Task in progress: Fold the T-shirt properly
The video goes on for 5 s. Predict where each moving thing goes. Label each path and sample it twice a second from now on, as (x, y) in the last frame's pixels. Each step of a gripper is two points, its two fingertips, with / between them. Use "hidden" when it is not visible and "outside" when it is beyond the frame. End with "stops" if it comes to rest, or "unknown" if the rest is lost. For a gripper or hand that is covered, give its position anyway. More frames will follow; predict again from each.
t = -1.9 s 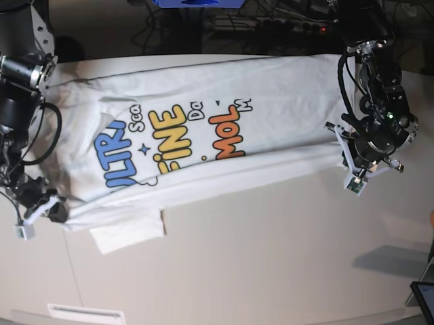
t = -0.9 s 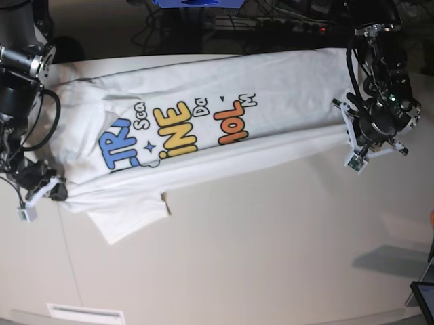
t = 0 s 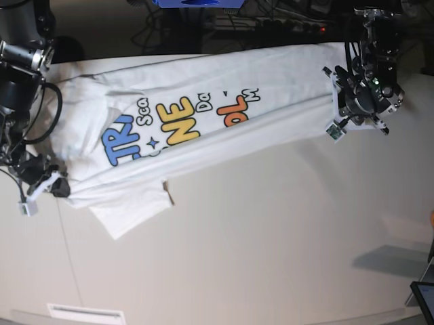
white printed T-shirt: (181, 122) (181, 122) (165, 127) (165, 127) (165, 127) (166, 129) (170, 140) stops
robot's left gripper: (343, 103)/(342, 102) (361, 111)/(348, 97) (361, 130)/(345, 113) (368, 145)/(348, 132) (315, 108)/(315, 108) (313, 106)/(312, 106) (318, 119)/(318, 119) (328, 135)/(328, 135) (344, 147)/(344, 147) (377, 130)/(377, 130) (388, 113)/(388, 113)
robot's right gripper: (65, 193)/(64, 193) (67, 193)/(63, 193) (52, 195)/(37, 192) (38, 221)/(21, 219) (61, 166)/(60, 166) (83, 141)/(82, 141) (90, 153)/(89, 153) (88, 152)/(88, 152) (75, 200)/(70, 201) (121, 247)/(98, 260) (118, 257)/(96, 262)

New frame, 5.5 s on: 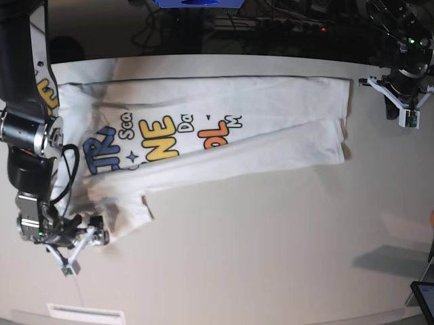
white printed T-shirt: (171, 143) (171, 143) (171, 143) (171, 143) (171, 143) (171, 142) (172, 139) (173, 137) (176, 134) stops
robot's left gripper: (387, 112)/(387, 112) (387, 106)/(386, 106) (387, 106)/(386, 106) (387, 106)/(386, 106) (386, 107)/(386, 107) (386, 107)/(386, 107) (385, 106)/(385, 106) (385, 106)/(385, 106) (377, 108)/(376, 108) stops
robot's right gripper: (106, 241)/(77, 244) (110, 233)/(80, 236) (119, 232)/(88, 235) (112, 233)/(95, 235) (104, 233)/(102, 233) (96, 228)/(95, 228) (81, 228)/(80, 228) (72, 214)/(70, 215) (61, 188)/(59, 189) (64, 167)/(62, 167) (64, 148)/(62, 149)

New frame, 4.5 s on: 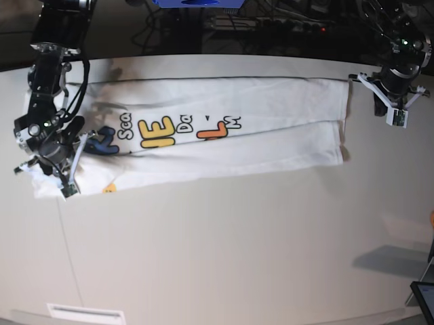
robot's left gripper: (375, 109)/(375, 109) (375, 109)/(375, 109) (363, 110)/(363, 110) (365, 111)/(365, 111) (365, 110)/(365, 110) (365, 111)/(365, 111) (361, 127)/(361, 127) (361, 129)/(361, 129) (375, 118)/(375, 118) (379, 112)/(379, 112) (347, 159)/(347, 159)
robot's right gripper: (64, 167)/(62, 167) (64, 148)/(62, 149) (58, 145)/(57, 146) (53, 146)/(52, 147) (56, 145)/(39, 151) (47, 162)/(19, 159) (41, 156)/(41, 156) (47, 143)/(46, 143) (54, 154)/(53, 154) (141, 129)/(141, 129) (150, 115)/(150, 115)

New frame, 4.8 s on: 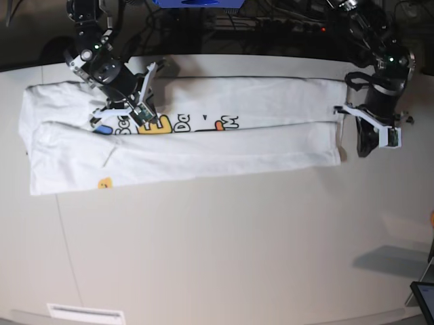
robot's left gripper: (359, 148)/(359, 148) (339, 168)/(338, 168) (325, 161)/(325, 161) (346, 173)/(345, 173) (375, 113)/(375, 113) (375, 96)/(375, 96) (389, 108)/(372, 110) (391, 118)/(369, 122) (381, 115)/(360, 121) (358, 124)/(338, 128) (344, 128)/(325, 132)
robot's right gripper: (151, 122)/(151, 122) (150, 110)/(149, 111) (150, 111)/(149, 111) (151, 112)/(150, 113) (110, 160)/(110, 160) (115, 144)/(115, 144) stops

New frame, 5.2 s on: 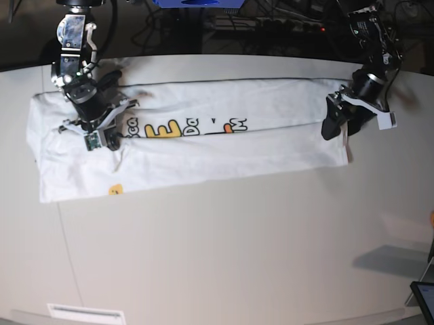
white printed T-shirt: (185, 135) (186, 134) (189, 133) (192, 131) (193, 126) (198, 123) (200, 125) (195, 125) (176, 127) (165, 127) (159, 127)
robot's left gripper: (342, 128)/(323, 132) (338, 128)/(321, 131) (328, 123)/(326, 123) (343, 119)/(342, 119) (347, 122)/(345, 122) (348, 121)/(346, 121) (356, 134)/(354, 134) (324, 129)/(322, 128) (273, 146)/(271, 145) (216, 151)/(214, 150) (194, 148)/(192, 147)
robot's right gripper: (115, 143)/(115, 143) (115, 143)/(115, 143) (115, 142)/(115, 142) (116, 142)/(116, 142) (118, 138)/(118, 138) (106, 147)/(106, 147) (102, 151)/(102, 151) (102, 149)/(102, 149) (103, 144)/(102, 144) (88, 144)/(88, 144) (83, 145)/(83, 145)

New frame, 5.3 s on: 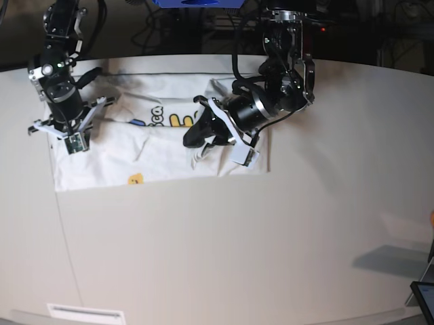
white printed T-shirt: (157, 127) (157, 127) (155, 128) (154, 128) (153, 128) (153, 128) (153, 128) (153, 128) (151, 130) (146, 135) (140, 140)
robot's left gripper: (186, 138)/(184, 137) (187, 136)/(185, 135) (171, 134)/(169, 132) (176, 157)/(160, 145) (225, 176)/(222, 173) (307, 139)/(307, 139) (303, 135)/(303, 135) (304, 133)/(304, 133) (305, 129)/(305, 129) (304, 126)/(304, 126) (304, 126)/(304, 126)
robot's right gripper: (83, 148)/(82, 149) (83, 151)/(82, 151) (83, 151)/(82, 151) (82, 150)/(82, 150) (94, 142)/(93, 143) (131, 139)/(130, 140) (171, 118)/(171, 118) (193, 113)/(193, 113) (189, 121)/(188, 122) (182, 138)/(182, 139) (162, 155)/(162, 155)

